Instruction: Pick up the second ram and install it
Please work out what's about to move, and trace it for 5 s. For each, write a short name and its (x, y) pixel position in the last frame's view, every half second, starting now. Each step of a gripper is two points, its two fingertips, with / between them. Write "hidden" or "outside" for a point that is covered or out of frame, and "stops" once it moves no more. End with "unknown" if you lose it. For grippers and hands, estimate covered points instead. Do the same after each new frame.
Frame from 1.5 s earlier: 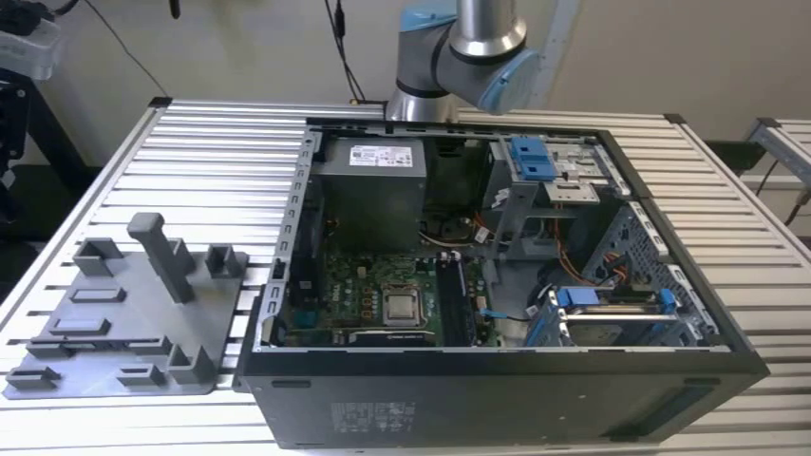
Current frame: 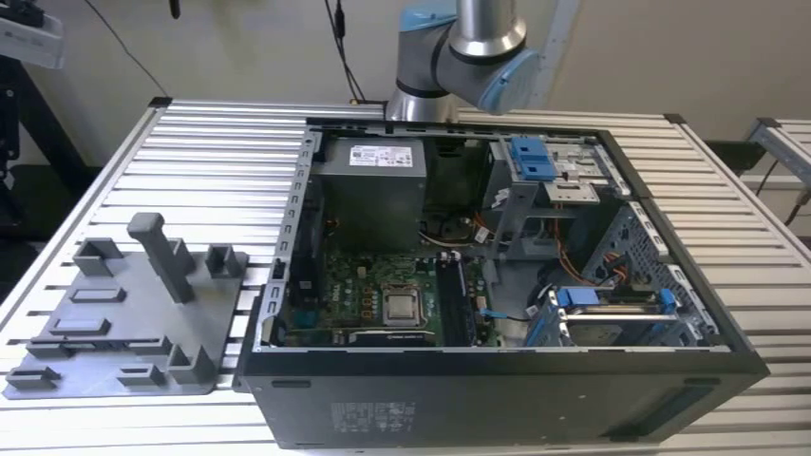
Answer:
gripper: (6, 226)/(5, 227) (6, 226)/(5, 227) (6, 226)/(5, 227) (11, 220)/(1, 233) (16, 212)/outside (16, 212)/outside (16, 212)/outside (17, 214)/outside (21, 218)/outside (25, 223)/(3, 251) (30, 228)/(8, 256)

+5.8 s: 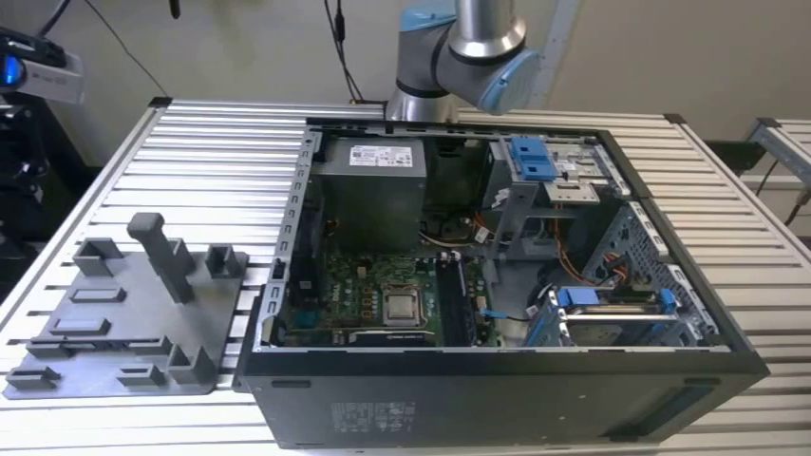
gripper: (36, 234)/(15, 262) (39, 234)/(19, 262) (41, 238)/(21, 266) (44, 243)/(25, 271) (48, 248)/(28, 276) (50, 252)/(31, 280) (53, 256)/(35, 284) (56, 260)/(38, 288) (59, 264)/(41, 292) (62, 268)/(45, 296) (64, 272)/(48, 300)

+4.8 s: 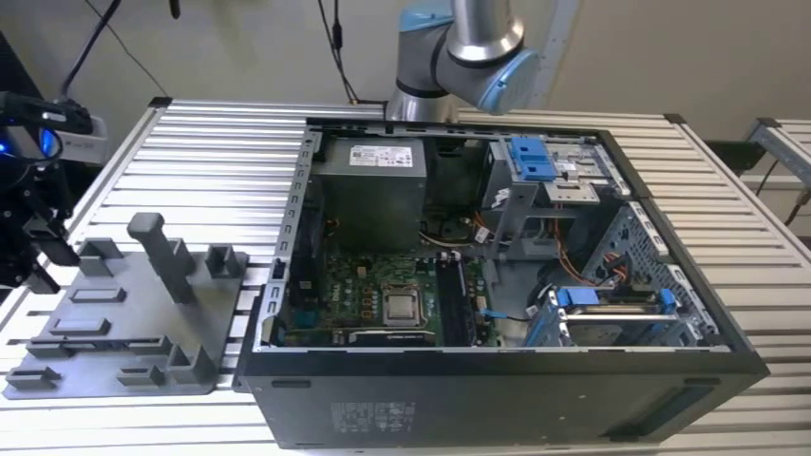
gripper: (63, 271)/(46, 298) (66, 275)/(49, 303) (68, 279)/(52, 306) (70, 282)/(54, 310) (72, 286)/(56, 313) (74, 290)/(59, 317) (76, 294)/(62, 322) (78, 299)/(64, 326) (79, 304)/(66, 331) (81, 309)/(67, 336) (82, 314)/(68, 342)

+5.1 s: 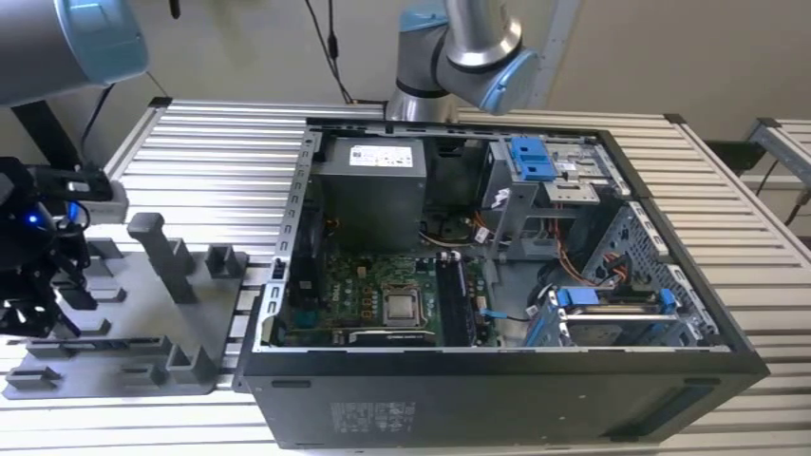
gripper: (82, 315)/(69, 343) (85, 320)/(71, 348) (87, 324)/(74, 351) (88, 326)/(75, 354) (90, 330)/(78, 357) (92, 332)/(80, 360) (94, 335)/(83, 362) (96, 337)/(85, 364) (96, 337)/(84, 364) (96, 338)/(85, 363) (94, 344)/(88, 358)

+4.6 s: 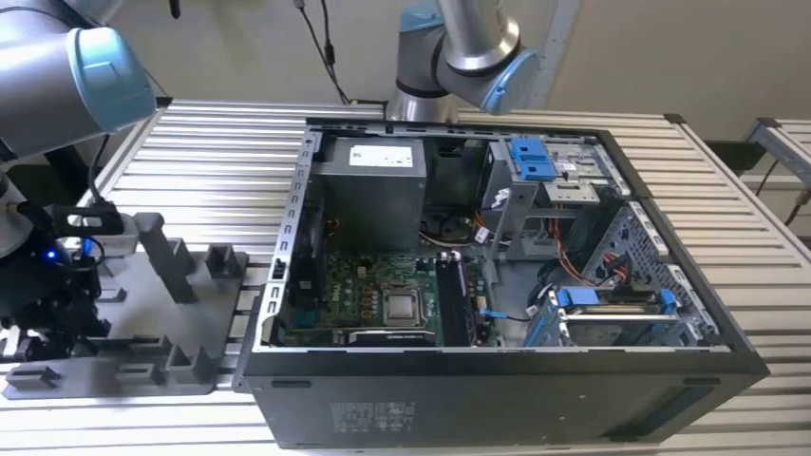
gripper: (95, 341)/(86, 361) (94, 344)/(88, 358) (92, 348)/(89, 354) (91, 349)/(90, 353) (91, 349)/(90, 352) (91, 349)/(90, 352) (90, 349)/(89, 352) (88, 346)/(86, 349) (85, 343)/(83, 347) (82, 341)/(81, 344) (80, 339)/(79, 342)

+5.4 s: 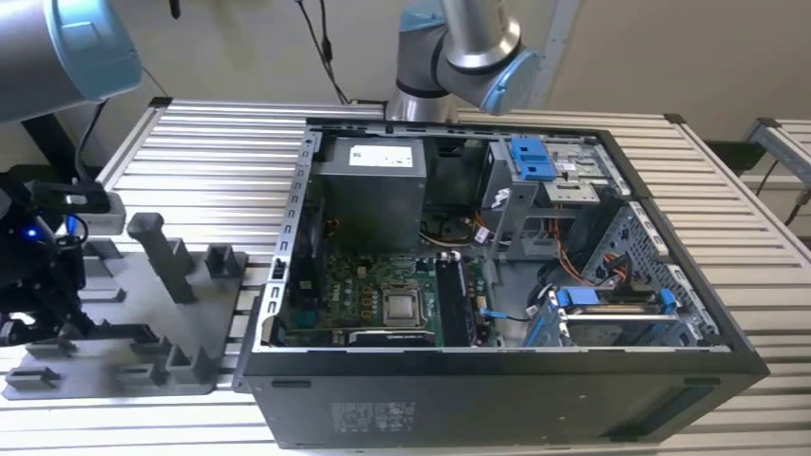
RAM stick: (87, 333) (85, 330) (83, 327) (80, 326) (78, 324) (76, 320) (73, 317) (70, 314) (67, 312) (65, 309) (61, 305)
gripper: (78, 336)/(76, 340) (75, 334)/(74, 337) (73, 332)/(72, 335) (72, 330)/(70, 334) (69, 328)/(67, 331) (66, 325)/(64, 328) (63, 322)/(61, 325) (61, 320)/(59, 323) (58, 317)/(56, 320) (54, 314)/(52, 317) (50, 309)/(48, 312)

